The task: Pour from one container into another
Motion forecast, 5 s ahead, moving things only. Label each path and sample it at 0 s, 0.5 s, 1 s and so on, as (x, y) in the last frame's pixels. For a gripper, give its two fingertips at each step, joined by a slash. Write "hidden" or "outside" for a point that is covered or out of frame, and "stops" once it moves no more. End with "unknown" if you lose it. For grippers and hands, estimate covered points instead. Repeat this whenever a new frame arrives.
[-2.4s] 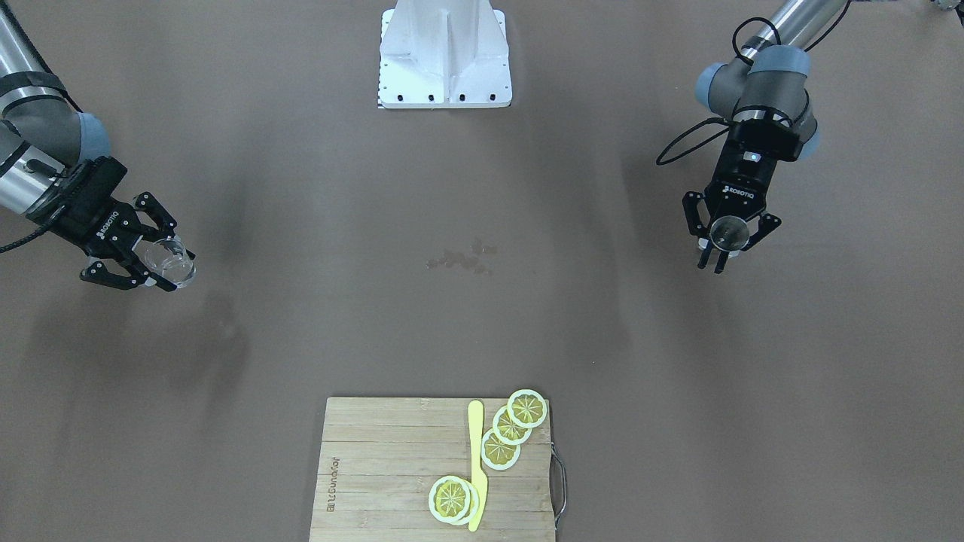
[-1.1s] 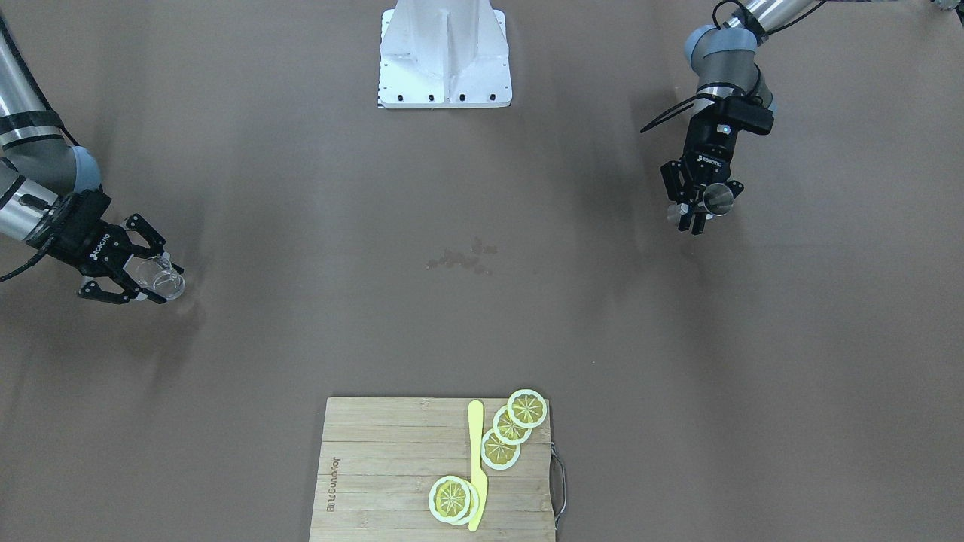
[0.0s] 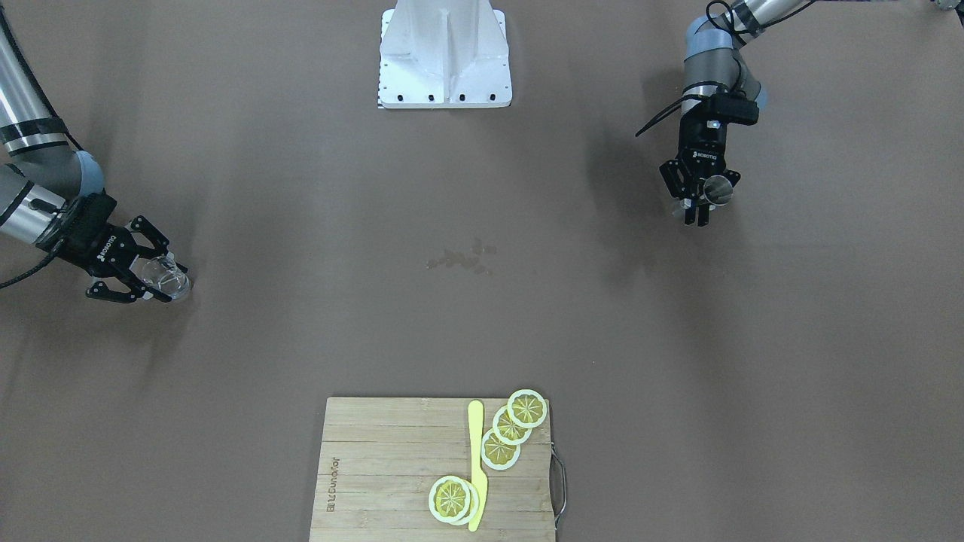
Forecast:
robot's left gripper: (700, 226)/(690, 224) (707, 227)/(696, 226) (717, 230)/(706, 230) (720, 231)/(709, 231) (720, 231)/(709, 231) (719, 232)/(709, 232) (717, 235)/(707, 235) (717, 235)/(707, 235) (716, 235)/(706, 235) (719, 235)/(702, 236) (732, 228)/(689, 229)
robot's right gripper: (185, 273)/(172, 297) (187, 272)/(174, 297) (193, 268)/(176, 299) (192, 258)/(167, 305) (168, 258)/(139, 308) (114, 269)/(71, 323) (20, 309)/outside outside outside outside outside

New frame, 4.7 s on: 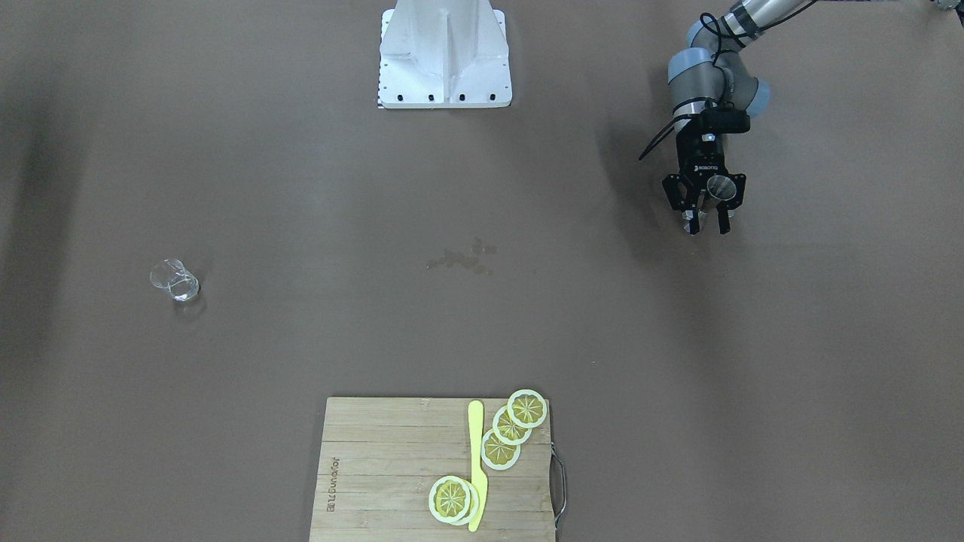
robot's left gripper: (720, 235)/(699, 235) (740, 225)/(691, 226) (743, 209)/(694, 209) (727, 184)/(678, 181) (720, 160)/(671, 153) (723, 145)/(674, 136) (748, 143)/(700, 131) (765, 143)/(719, 129) (772, 140)/(729, 119) (788, 139)/(749, 115) (802, 146)/(763, 124)

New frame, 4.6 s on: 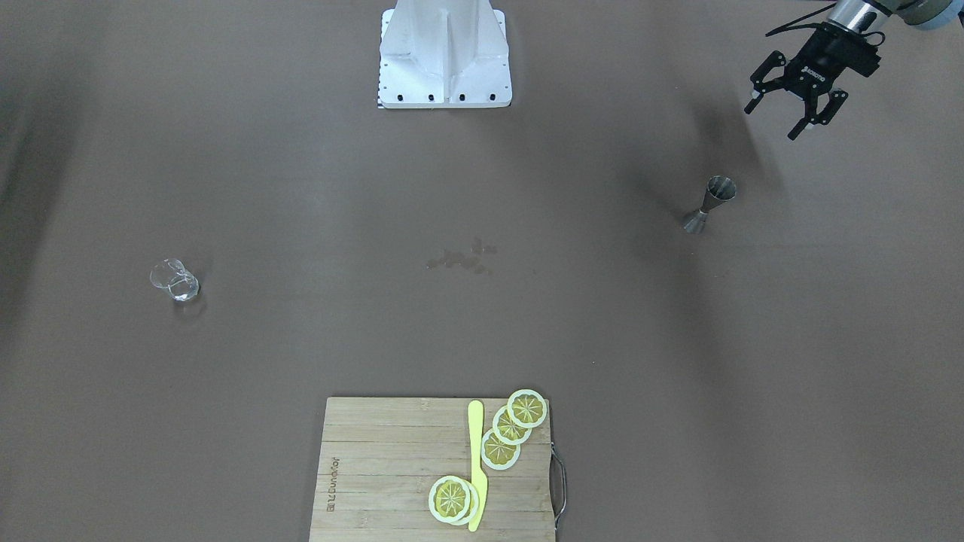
robot's left gripper: (793, 139)/(753, 116) (804, 150)/(765, 129) (829, 169)/(791, 158) (873, 177)/(836, 178) (933, 184)/(886, 179) outside/(935, 182) outside outside outside outside outside

